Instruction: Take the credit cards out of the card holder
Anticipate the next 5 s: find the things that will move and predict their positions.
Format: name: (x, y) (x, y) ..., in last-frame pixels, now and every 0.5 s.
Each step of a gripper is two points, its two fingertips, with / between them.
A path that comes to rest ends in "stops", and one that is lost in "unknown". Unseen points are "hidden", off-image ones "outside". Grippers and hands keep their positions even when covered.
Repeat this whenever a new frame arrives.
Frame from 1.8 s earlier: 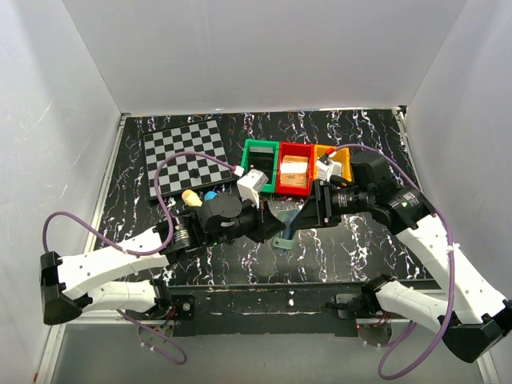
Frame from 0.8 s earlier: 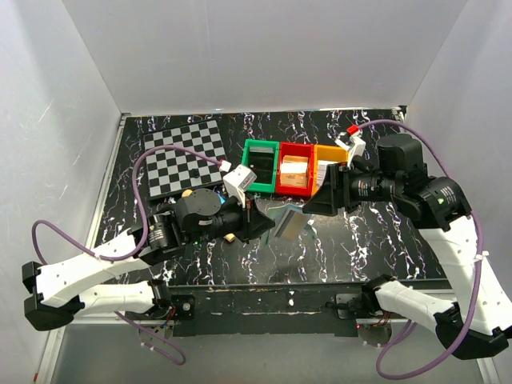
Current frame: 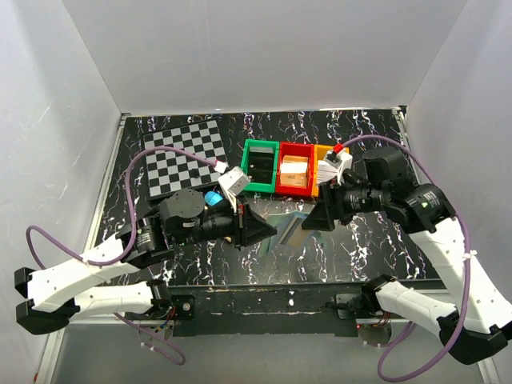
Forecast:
pale green card holder: (292, 232) (288, 237) (292, 240) (308, 240) (320, 244) (318, 244) (317, 243) (315, 243) (309, 246) (296, 252) (286, 257)
robot's left gripper: (276, 228)/(277, 230) (275, 232)/(276, 233) (262, 235)/(276, 244) (271, 229)/(289, 240) (295, 226)/(315, 239) (305, 231)/(323, 244) (308, 233)/(320, 242) (313, 235)/(317, 239) (299, 238)/(302, 240) (258, 242)/(282, 249) (274, 245)/(293, 253)
robot's right gripper: (302, 225)/(313, 217) (298, 231)/(299, 230) (297, 233)/(298, 233) (312, 236)/(313, 236) (330, 239)/(331, 238) (318, 237)/(319, 237) (315, 239)/(316, 239) (316, 239)/(318, 239) (310, 240)/(311, 240) (297, 244)/(299, 244) (287, 250)/(288, 250)

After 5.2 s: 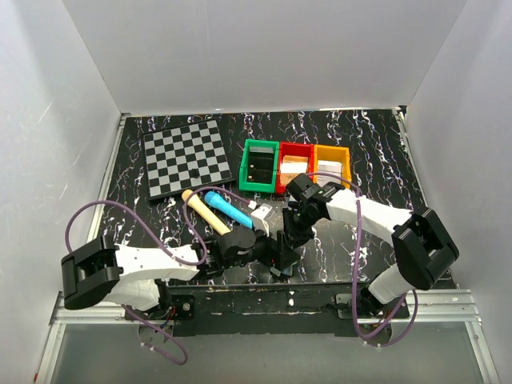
pale green card holder: (283, 258) (282, 258) (282, 259) (289, 256) (315, 225) (306, 224) (302, 226) (303, 227) (296, 233) (287, 237) (276, 235)
robot's left gripper: (284, 247)/(300, 255) (284, 231)/(300, 241) (296, 248)/(312, 258) (279, 248)/(295, 257) (270, 222)/(290, 235) (282, 220)/(301, 233) (290, 217)/(308, 231) (294, 219)/(309, 229) (287, 223)/(298, 232) (279, 231)/(281, 232) (271, 226)/(273, 227)
robot's right gripper: (283, 250)/(284, 250) (284, 251)/(285, 251) (283, 251)/(284, 251) (293, 249)/(294, 249) (322, 219)/(323, 218) (309, 220)/(310, 220) (306, 223)/(307, 223) (304, 225)/(306, 224) (304, 230)/(305, 230) (296, 241)/(303, 239) (296, 246)/(302, 244)

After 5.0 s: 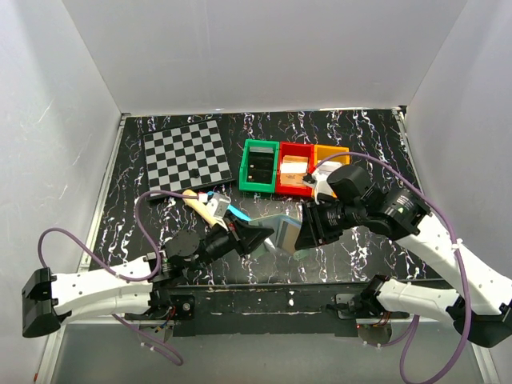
pale green card holder: (277, 235) (271, 229) (264, 227) (268, 229) (271, 230) (271, 231) (272, 232) (272, 233) (274, 233) stops
robot's left gripper: (272, 226)/(273, 227) (262, 218)/(263, 220) (251, 217)/(253, 218) (259, 221)/(261, 222) (261, 221)/(262, 222) (262, 223)/(263, 224) (262, 223)/(263, 224) (263, 223)/(264, 225) (261, 218)/(273, 230) (274, 221)/(288, 234) (279, 220)/(297, 233)
robot's right gripper: (295, 246)/(301, 244) (307, 250)/(314, 248) (320, 227)/(337, 222) (300, 220)/(318, 213) (296, 229)/(309, 219) (296, 228)/(300, 223) (298, 229)/(299, 226) stops

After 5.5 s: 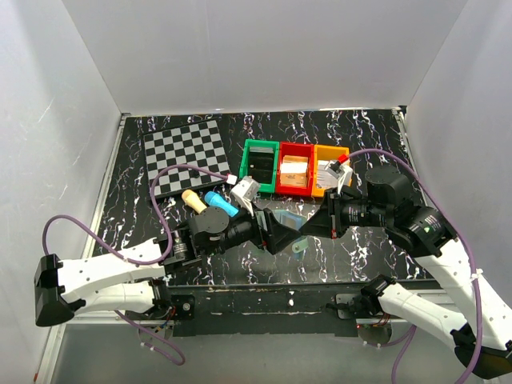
pale green card holder: (279, 232) (281, 234) (280, 234) (279, 236) (280, 237) (285, 236) stops
robot's left gripper: (281, 219)/(300, 231) (276, 219)/(291, 227) (271, 219)/(279, 224) (273, 224)/(276, 226) (281, 223)/(284, 225) (286, 218)/(288, 219) (283, 219)/(286, 220) (282, 220)/(287, 223) (275, 215)/(281, 220) (276, 220)/(280, 223) (270, 219)/(277, 225)
robot's right gripper: (299, 230)/(299, 230) (299, 231)/(299, 231) (300, 231)/(300, 231) (295, 234)/(295, 234) (292, 234)/(295, 231) (288, 231)/(295, 227) (290, 232)/(297, 226) stops

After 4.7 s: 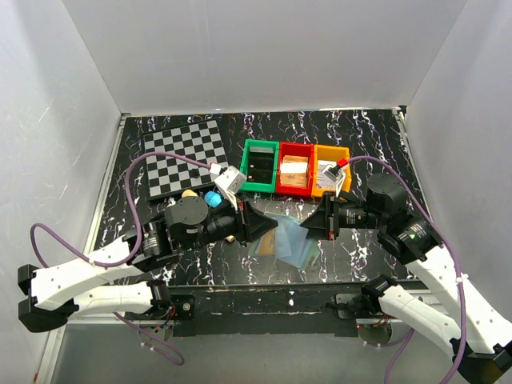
pale green card holder: (284, 240) (285, 240) (285, 241) (285, 242) (286, 244) (286, 246) (283, 250) (283, 254) stops
robot's left gripper: (276, 220)/(278, 222) (268, 220)/(273, 225) (274, 223)/(275, 225) (266, 223)/(267, 224) (280, 235)/(282, 235) (276, 232)/(277, 233) (267, 237)/(268, 237) (263, 243)/(268, 242) (250, 245)/(265, 245) (243, 236)/(258, 236) (281, 239)/(290, 241)
robot's right gripper: (292, 231)/(292, 231) (293, 230)/(293, 230) (294, 231)/(294, 231) (304, 222)/(312, 219) (311, 229)/(312, 229) (297, 236)/(297, 236) (289, 237)/(289, 237) (288, 245)/(288, 245) (291, 249)/(291, 249) (293, 251)/(293, 251) (298, 253)/(298, 253)

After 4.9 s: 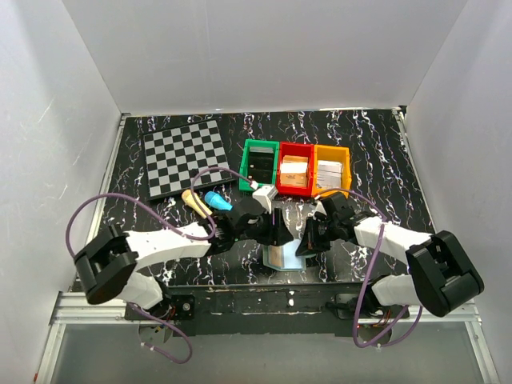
robot's left gripper: (282, 235)/(292, 237) (269, 248)/(278, 249) (265, 253)/(274, 254) (264, 252)/(273, 253) (261, 252)/(270, 253) (261, 252)/(268, 253) stops
robot's right gripper: (297, 253)/(297, 253) (299, 254)/(299, 254) (299, 247)/(302, 247) (288, 233)/(293, 234) (284, 239)/(288, 241) (282, 245)/(287, 247) (280, 243)/(284, 245) (280, 246)/(283, 247) (280, 250)/(281, 250) stops

